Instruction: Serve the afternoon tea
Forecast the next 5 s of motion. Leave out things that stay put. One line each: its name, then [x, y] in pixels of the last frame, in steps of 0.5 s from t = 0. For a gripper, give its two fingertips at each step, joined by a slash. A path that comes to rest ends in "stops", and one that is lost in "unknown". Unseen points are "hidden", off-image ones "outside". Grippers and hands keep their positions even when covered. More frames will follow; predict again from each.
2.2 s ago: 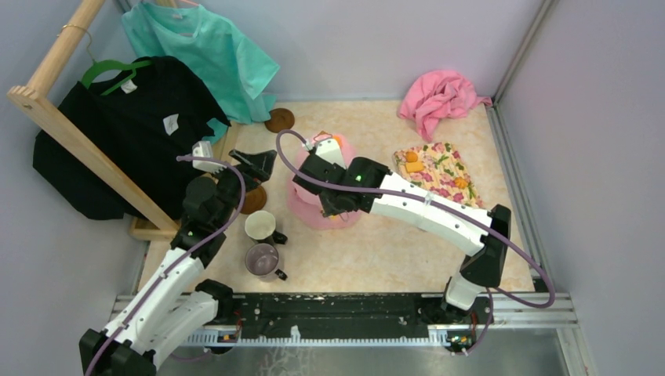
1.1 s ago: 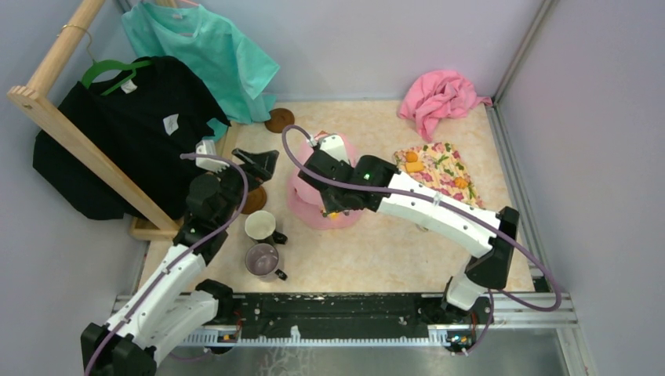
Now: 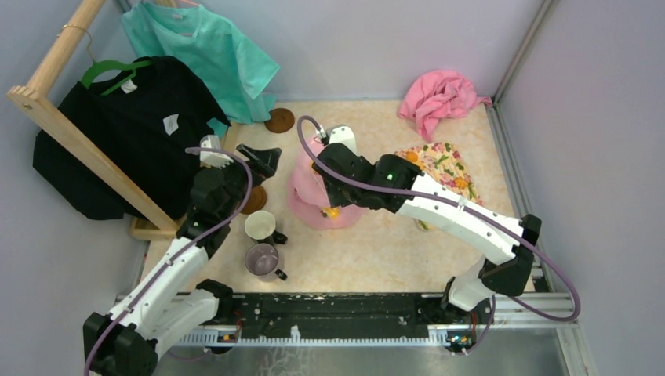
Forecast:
pink-tipped metal tongs: hidden [337, 273] [330, 281] [329, 281] [329, 282] [332, 284] [355, 284] [383, 252] [411, 219] [393, 220] [379, 227]
left gripper: [239, 144]/[282, 149] [238, 145]/[281, 149] [236, 146]/[279, 150] [233, 150]/[277, 152] [231, 154]/[274, 155] [229, 156]/[272, 156] [229, 157]/[273, 158] [231, 158]/[274, 161] [235, 158]/[279, 163] [238, 137]/[281, 143] [222, 104]/[262, 105]
right gripper: [332, 208]/[343, 203] [342, 219]/[357, 216] [350, 252]/[368, 248] [337, 270]/[355, 265] [332, 274]/[347, 274] [334, 273]/[346, 275] [348, 272]/[362, 272] [379, 240]/[392, 243] [406, 215]/[418, 219] [391, 213]/[402, 221] [384, 215]/[396, 227]

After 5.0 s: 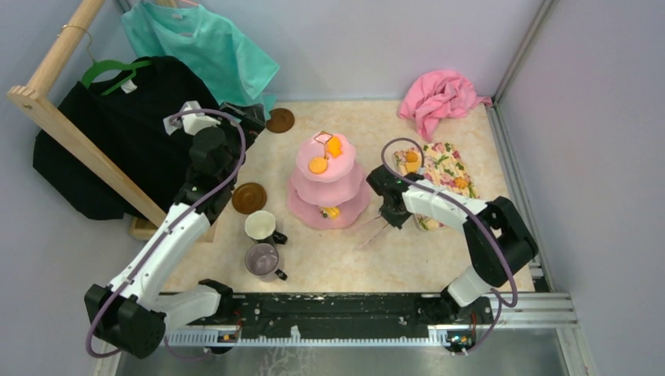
right gripper: [383, 215]/[396, 227] [372, 218]/[399, 243] [379, 211]/[406, 229] [372, 219]/[403, 223] [370, 220]/[400, 216] [376, 233]/[399, 216] [374, 241]/[392, 223] [371, 242]/[365, 224] [371, 242]/[356, 224] [370, 244]/[356, 224] [367, 231]/[370, 218]

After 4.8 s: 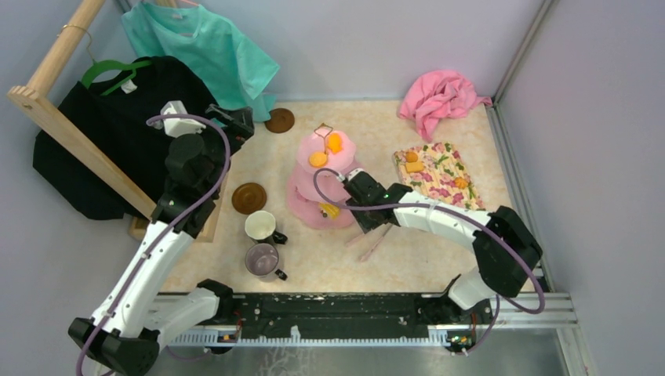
left gripper: [209, 106]/[250, 108] [210, 108]/[252, 110] [247, 127]/[286, 144] [268, 153]/[302, 175] [315, 196]/[342, 215] [362, 232]/[380, 249] [370, 228]/[387, 246] [369, 230]/[383, 247] [366, 235]/[377, 249] [364, 239]/[370, 252] [359, 239]/[362, 253]
right gripper: [365, 233]/[356, 214] [370, 228]/[392, 223] [387, 212]/[414, 221] [393, 191]/[419, 203] [408, 172]/[433, 189] [420, 162]/[445, 182] stops

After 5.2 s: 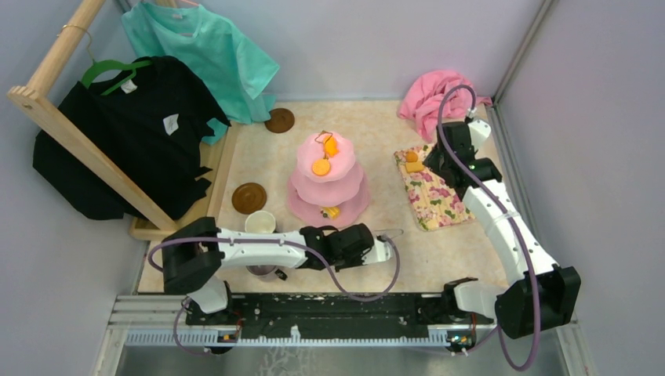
left gripper: [356, 238]/[359, 252] [355, 243]/[356, 258] [356, 240]/[357, 261] [330, 207]/[338, 220] [299, 169]/[316, 172] [266, 150]/[291, 146] [233, 141]/[264, 132] [218, 140]/[252, 129] [213, 140]/[248, 129] [213, 140]/[247, 129] [234, 136]/[263, 126]
right gripper: [423, 163]/[448, 184] [424, 164]/[449, 184] [424, 164]/[449, 184] [407, 190]/[413, 192] [387, 220]/[371, 201] [378, 240]/[356, 215] [373, 258]/[368, 231] [373, 261]/[372, 236] [374, 262]/[375, 237] [373, 258]/[377, 239] [369, 250]/[375, 241]

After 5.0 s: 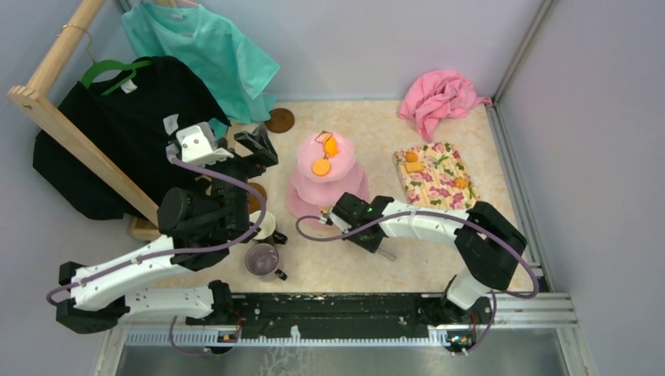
pink-tipped metal tongs: [367, 244] [367, 245] [376, 244] [404, 216] [423, 204] [428, 205] stops
left gripper: [235, 136]/[263, 126] [241, 124]/[270, 114] [248, 122]/[275, 113] [255, 125]/[282, 114] [249, 127]/[280, 115] [252, 127]/[282, 116] [257, 127]/[285, 117] [263, 136]/[294, 120] [259, 117]/[307, 125] stops
right gripper: [369, 250]/[375, 241] [366, 250]/[374, 243] [374, 249]/[383, 244] [398, 223]/[410, 223] [418, 208]/[430, 210] [422, 210]/[434, 213] [423, 206]/[435, 211] [426, 204]/[441, 213] [423, 200]/[444, 223] [417, 205]/[440, 227] [414, 210]/[436, 226]

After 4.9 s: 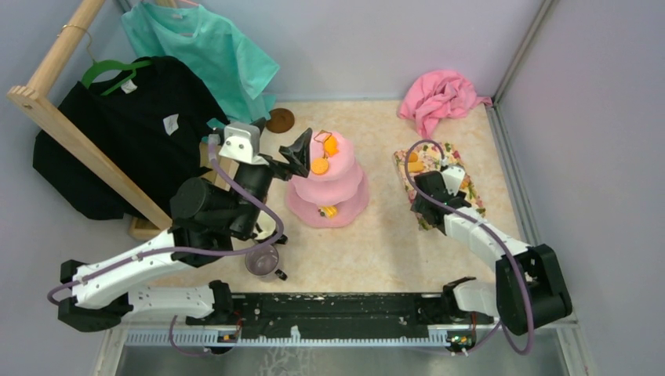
pink-tipped metal tongs: [432, 201] [430, 201] [428, 201] [430, 198] [432, 193] [435, 190] [436, 186] [438, 185] stops
left gripper: [263, 118]/[311, 129] [265, 119]/[312, 129] [267, 120]/[314, 130] [262, 119]/[308, 128] [256, 118]/[303, 127] [252, 116]/[298, 125] [254, 114]/[298, 121] stops
right gripper: [414, 210]/[436, 227] [416, 211]/[435, 223] [418, 213]/[433, 219] [419, 205]/[435, 214] [420, 197]/[436, 210] [421, 189]/[437, 205] [423, 184]/[436, 198] [425, 182]/[436, 195] [426, 181]/[435, 194] [429, 179]/[437, 195] [431, 177]/[442, 196]

